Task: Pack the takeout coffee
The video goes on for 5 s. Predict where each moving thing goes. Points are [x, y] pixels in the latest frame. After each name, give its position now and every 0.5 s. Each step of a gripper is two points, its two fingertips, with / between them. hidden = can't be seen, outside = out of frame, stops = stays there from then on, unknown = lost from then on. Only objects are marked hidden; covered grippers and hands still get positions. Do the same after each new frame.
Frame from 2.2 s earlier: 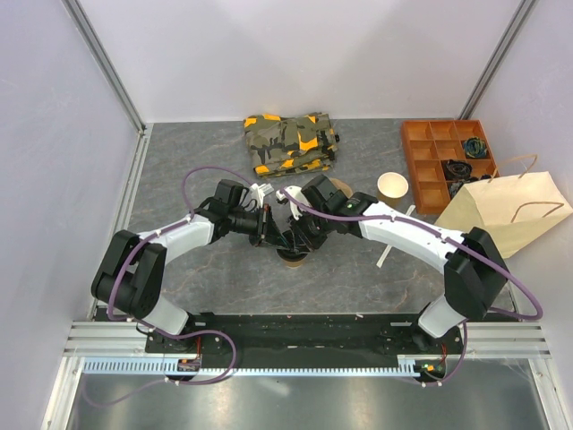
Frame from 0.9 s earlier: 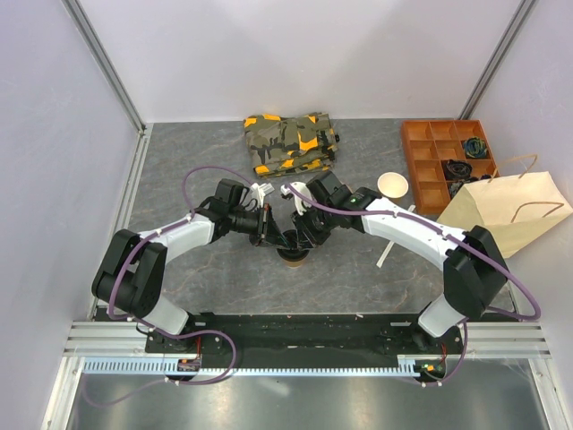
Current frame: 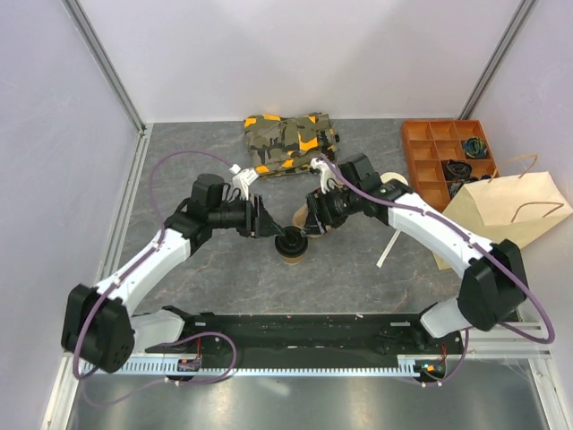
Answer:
coffee cup with black lid: [292, 245] [292, 245] [291, 245] [283, 238] [273, 229] [260, 219] [246, 209] [235, 200] [229, 193] [223, 187] [223, 187]
robot's left gripper: [275, 229]/[284, 231] [245, 212]/[258, 209] [239, 207]/[250, 202] [235, 204]/[246, 198] [227, 204]/[238, 197] [219, 203]/[229, 196] [214, 203]/[223, 195] [209, 205]/[217, 195] [203, 205]/[211, 195] stops
robot's right gripper: [302, 233]/[314, 225] [311, 265]/[323, 251] [297, 263]/[307, 251] [288, 255]/[299, 244] [277, 246]/[289, 236] [267, 239]/[278, 229] [252, 225]/[262, 218] [242, 219]/[251, 212] [235, 213]/[245, 207] [228, 206]/[237, 202] [230, 213]/[247, 204]

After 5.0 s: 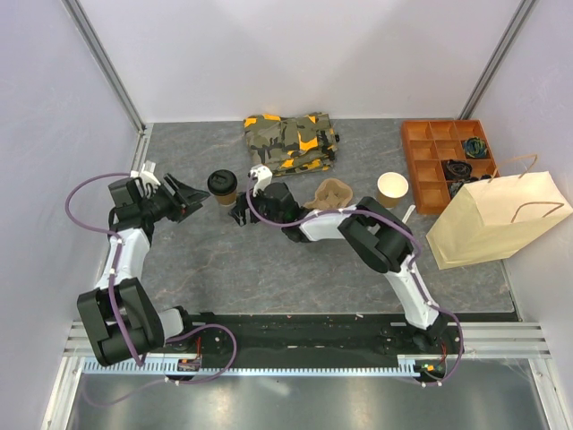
paper bag with handles: [497, 219] [497, 219] [497, 219] [497, 219] [497, 219] [497, 219] [495, 221] [461, 213] [398, 179] [315, 207] [279, 235]
robot's left gripper: [201, 203]/[208, 194] [206, 207]/[215, 201] [235, 226]/[245, 231] [242, 227]/[251, 231] [243, 227]/[252, 233] [243, 221]/[252, 228] [243, 220]/[252, 227] [242, 214]/[251, 220] [228, 198]/[240, 202] [204, 187]/[217, 185] [180, 181]/[194, 175]
robot's right gripper: [230, 213]/[247, 203] [262, 180]/[282, 163] [356, 185]/[383, 163] [369, 199]/[395, 182] [433, 179]/[474, 164] [465, 202]/[503, 196] [447, 216]/[466, 213] [464, 191]/[464, 191] [425, 157]/[425, 157] [318, 191]/[318, 191] [267, 266]/[267, 266]

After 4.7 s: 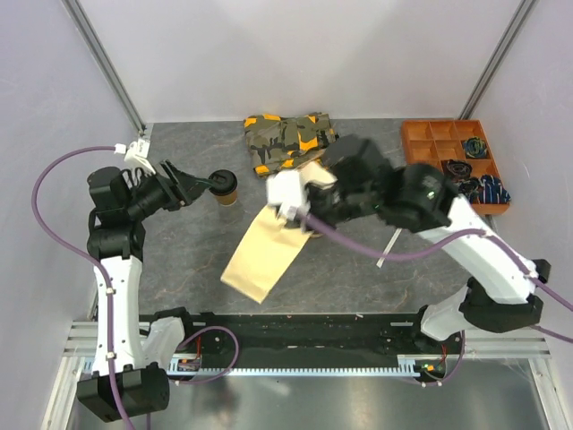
paper bag with handles: [278, 232] [279, 237] [279, 242] [275, 250] [273, 254] [273, 253] [268, 250] [257, 246] [248, 242] [246, 243] [244, 247]
robot's left gripper: [198, 185]/[211, 181] [178, 185]/[193, 180] [190, 172]/[204, 176] [226, 172]/[237, 185] [257, 178]/[265, 193] [270, 187]/[275, 203] [264, 200]/[264, 200] [227, 206]/[227, 206] [213, 206]/[213, 206] [212, 209]/[212, 209] [209, 212]/[209, 212]
robot's right gripper: [286, 223]/[286, 223] [267, 271]/[267, 271] [281, 275]/[281, 275] [277, 279]/[277, 279] [279, 284]/[279, 284] [278, 285]/[278, 285] [288, 278]/[265, 276] [319, 279]/[301, 255] [330, 217]/[342, 184] [331, 188]/[340, 174] [335, 190]/[343, 181]

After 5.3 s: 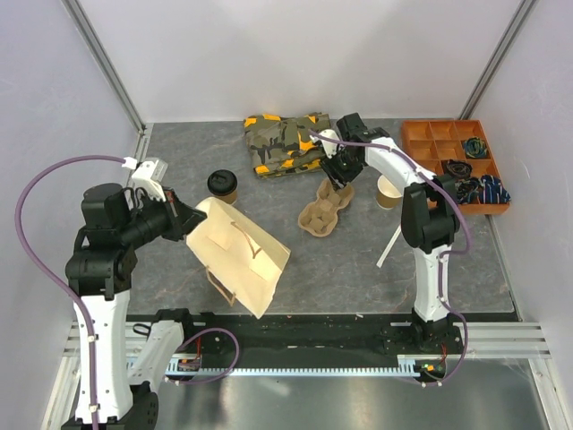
paper bag with handles: [238, 256] [230, 260] [224, 255] [220, 245] [225, 245] [230, 245] [232, 245] [228, 243] [234, 240] [253, 242] [254, 238]
brown pulp cup carrier: [326, 206] [321, 208] [317, 207] [312, 205] [311, 206] [310, 206] [310, 202] [323, 162] [325, 169] [321, 184] [305, 186]
robot's left gripper: [205, 213]/[205, 213] [191, 217]/[191, 217] [184, 224]/[184, 224] [175, 222]/[175, 222] [180, 223]/[180, 223] [185, 223]/[185, 223] [187, 224]/[187, 224] [182, 223]/[182, 223] [188, 220]/[188, 220] [211, 219]/[211, 219] [207, 218]/[207, 218]
robot's right gripper: [336, 189]/[345, 181] [336, 194]/[345, 186] [336, 192]/[345, 184] [342, 189]/[342, 189] [336, 194]/[344, 190] [337, 197]/[343, 196] [338, 196]/[338, 196] [367, 161]/[367, 161] [372, 173]/[372, 173] [370, 178]/[370, 178] [350, 184]/[350, 184]

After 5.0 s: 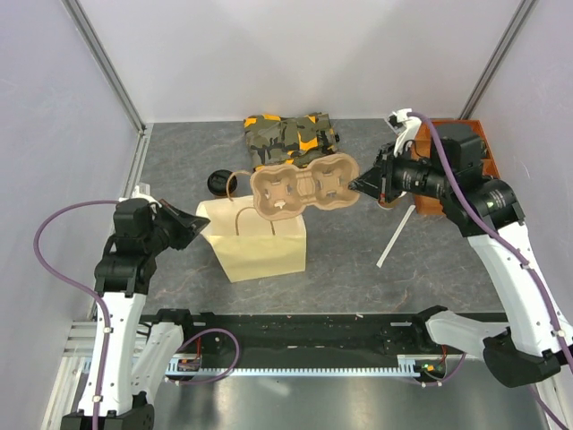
paper bag with handles: [254, 238] [247, 226] [245, 221] [247, 223] [248, 221] [250, 220] [250, 218] stops
brown pulp cup carrier: [305, 186] [296, 186] [291, 184] [289, 179] [288, 172] [279, 188] [285, 180] [287, 173] [284, 167] [291, 167] [299, 167]
robot's right gripper: [351, 183]/[351, 183] [338, 186]/[338, 186] [337, 183]/[337, 183] [333, 179]/[333, 179] [331, 172]/[331, 172] [323, 187]/[323, 187] [328, 185]/[328, 185] [329, 165]/[329, 165] [328, 164]/[328, 164] [334, 154]/[334, 154] [345, 160]/[345, 160]

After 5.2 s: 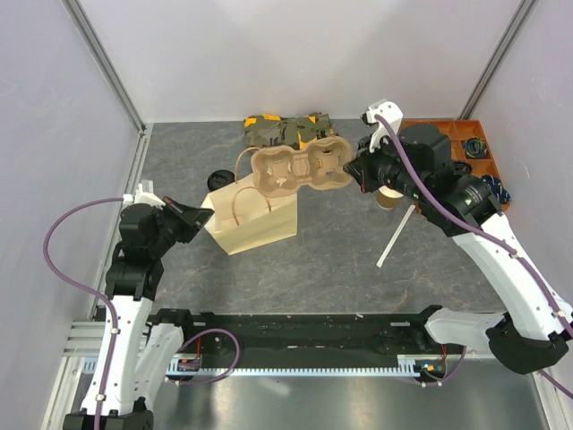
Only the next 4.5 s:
paper bag with handles: [252, 215] [253, 216] [259, 217] [266, 215] [269, 206] stops
brown pulp cup carrier: [302, 167] [292, 184] [273, 189] [263, 188] [267, 190] [268, 193] [271, 201] stops
robot's left gripper: [212, 210]/[212, 210] [212, 210]/[212, 210] [213, 210]/[213, 210] [223, 202]/[223, 202] [226, 189]/[226, 189] [228, 194]/[228, 194] [231, 195]/[231, 195] [232, 194]/[232, 194] [231, 196]/[231, 196] [227, 201]/[234, 193]
robot's right gripper: [346, 165]/[346, 165] [338, 179]/[338, 179] [311, 178]/[311, 178] [301, 170]/[301, 170] [307, 173]/[307, 173] [298, 178]/[298, 178] [296, 191]/[296, 191] [297, 194]/[297, 194] [294, 184]/[294, 184] [298, 190]/[298, 190]

